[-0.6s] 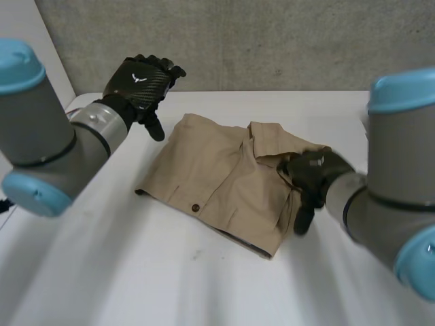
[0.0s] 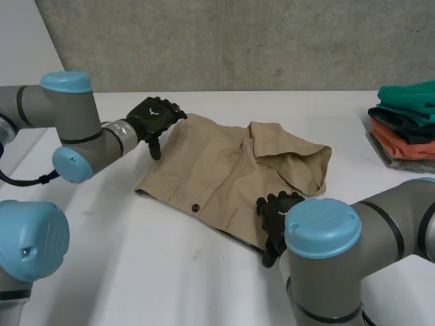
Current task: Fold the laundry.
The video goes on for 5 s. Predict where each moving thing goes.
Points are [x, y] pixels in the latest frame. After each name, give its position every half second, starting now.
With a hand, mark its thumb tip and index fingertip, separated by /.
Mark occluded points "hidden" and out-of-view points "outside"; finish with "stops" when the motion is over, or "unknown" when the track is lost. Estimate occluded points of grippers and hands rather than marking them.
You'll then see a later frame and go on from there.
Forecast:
khaki shorts: [231, 179] [228, 190] [224, 201] [244, 195] [248, 147] [240, 151] [231, 160] [224, 151] [216, 142] [227, 103] [230, 107]
left robot hand: [156, 158]/[185, 117] [167, 168]/[197, 129] [177, 179]/[209, 141] [161, 145]/[176, 128] [167, 154]/[175, 138] [150, 179]/[166, 146] [129, 180]/[151, 138] [112, 146]/[129, 110] [95, 111]/[108, 82] outside [167, 177]/[180, 160]
right robot hand: [267, 264]/[260, 204] [267, 238]/[254, 193] [267, 213]/[247, 182] [318, 180]/[305, 159] [316, 93]/[310, 70] [304, 167]/[288, 123] [307, 218]/[284, 164] [330, 170]/[309, 130] [353, 121]/[335, 95] outside [307, 154]/[296, 136]

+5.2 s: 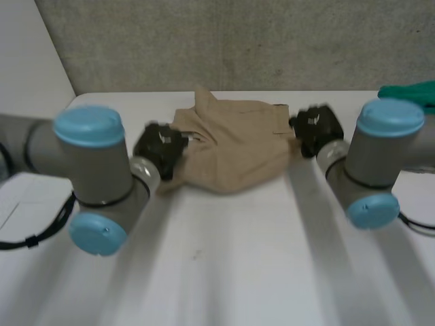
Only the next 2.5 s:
khaki shorts: [228, 143] [232, 182] [236, 220] [237, 226] [237, 224] [237, 222]
left robot hand: [167, 177]/[180, 160] [167, 179]/[180, 162] [167, 182]/[180, 164] [165, 181]/[177, 162] [162, 180]/[174, 159] [160, 178]/[171, 156]
right robot hand: [307, 154]/[296, 136] [323, 202]/[307, 182] [340, 249]/[317, 229] [343, 258]/[318, 238] stops

